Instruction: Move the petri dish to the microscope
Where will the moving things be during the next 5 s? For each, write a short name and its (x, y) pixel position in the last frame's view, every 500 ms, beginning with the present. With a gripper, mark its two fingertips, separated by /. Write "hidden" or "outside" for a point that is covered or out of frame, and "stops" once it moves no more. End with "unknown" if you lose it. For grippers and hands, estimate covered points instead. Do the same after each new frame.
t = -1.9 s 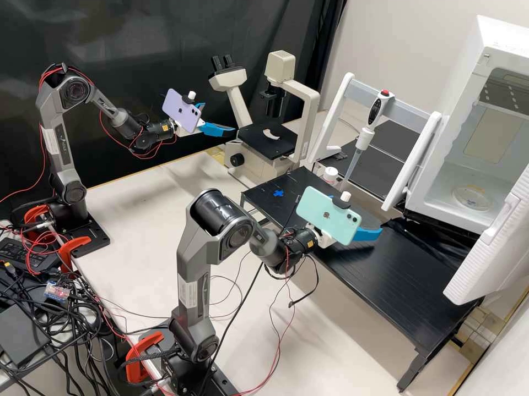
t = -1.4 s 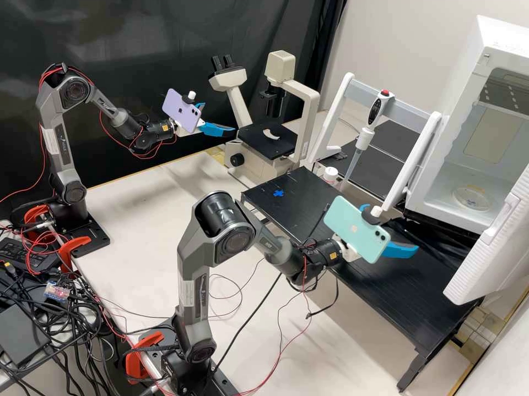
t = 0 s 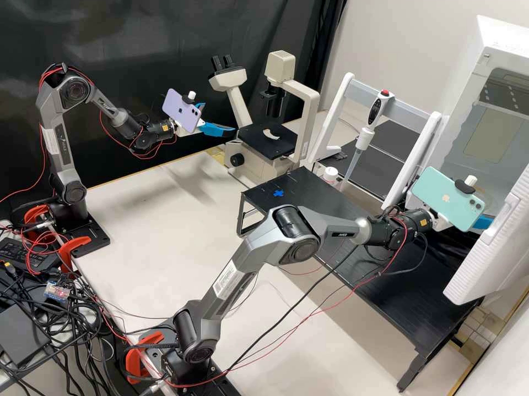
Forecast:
robot's right gripper: (503, 222)/(458, 183) (489, 217)/(443, 186) (488, 214)/(458, 193) (497, 218)/(466, 197) (511, 224)/(463, 192) (512, 225)/(465, 193) (508, 226)/(463, 191) (504, 225)/(459, 190) (501, 223)/(456, 188) (503, 217)/(457, 184) (504, 210)/(458, 177)

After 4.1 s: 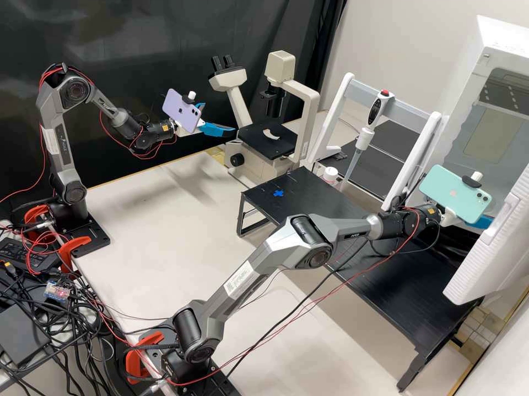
robot's right gripper: (500, 222)/(455, 188) (505, 215)/(459, 182) (502, 208)/(456, 177) (497, 215)/(453, 183) (497, 215)/(453, 183) (500, 217)/(455, 185) (495, 212)/(466, 191) (495, 212)/(466, 191) (494, 212)/(465, 192) (493, 214)/(464, 193) (503, 217)/(473, 196)

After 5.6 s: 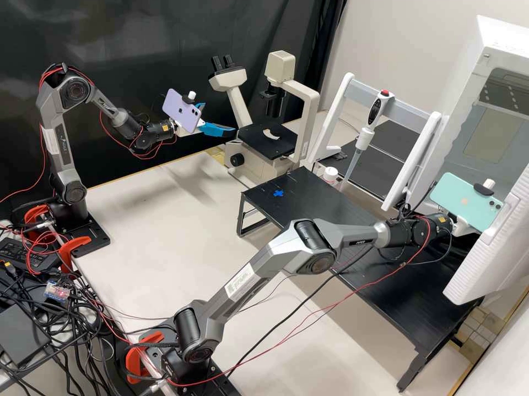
clear petri dish: hidden hidden hidden (442, 217) (381, 189) (311, 157) (281, 148) hidden hidden hidden hidden
robot's right gripper: (510, 226)/(480, 203) (511, 221)/(480, 199) (495, 218)/(462, 197) (464, 230)/(431, 207) (404, 201)/(368, 182) (326, 163)/(291, 154) (296, 143)/(262, 139) (291, 138)/(260, 135) (299, 140)/(269, 134) (289, 136)/(259, 131) (292, 143)/(263, 136)

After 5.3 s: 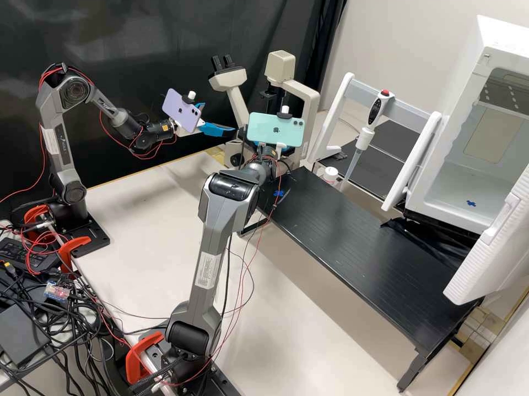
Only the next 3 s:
robot's right gripper: (292, 138)/(263, 131) (284, 134)/(256, 130) stops

